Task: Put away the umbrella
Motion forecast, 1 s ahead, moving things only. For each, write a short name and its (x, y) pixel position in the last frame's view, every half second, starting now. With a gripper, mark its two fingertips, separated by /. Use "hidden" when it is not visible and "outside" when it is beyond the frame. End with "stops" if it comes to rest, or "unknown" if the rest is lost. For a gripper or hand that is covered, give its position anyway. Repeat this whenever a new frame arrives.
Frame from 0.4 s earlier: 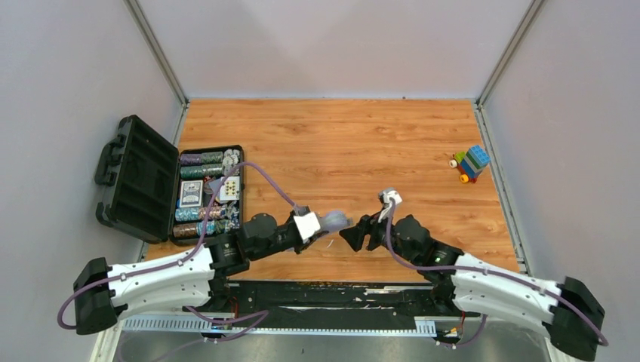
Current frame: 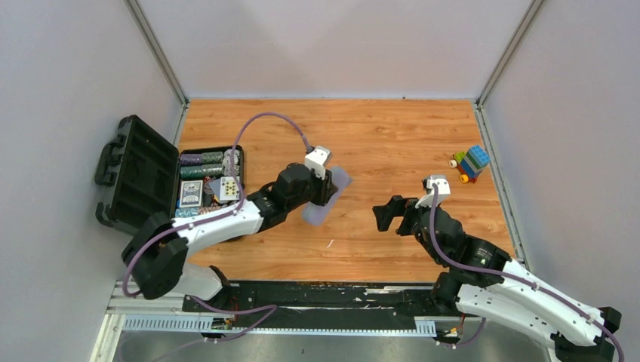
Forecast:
lavender umbrella case: (326, 196) (345, 206) (345, 206)
robot's left gripper: (330, 184)/(337, 187) (323, 176)/(345, 184) (271, 169)/(298, 181)
robot's right gripper: (374, 209)/(404, 207) (378, 217)/(411, 217) (389, 201)/(422, 205)

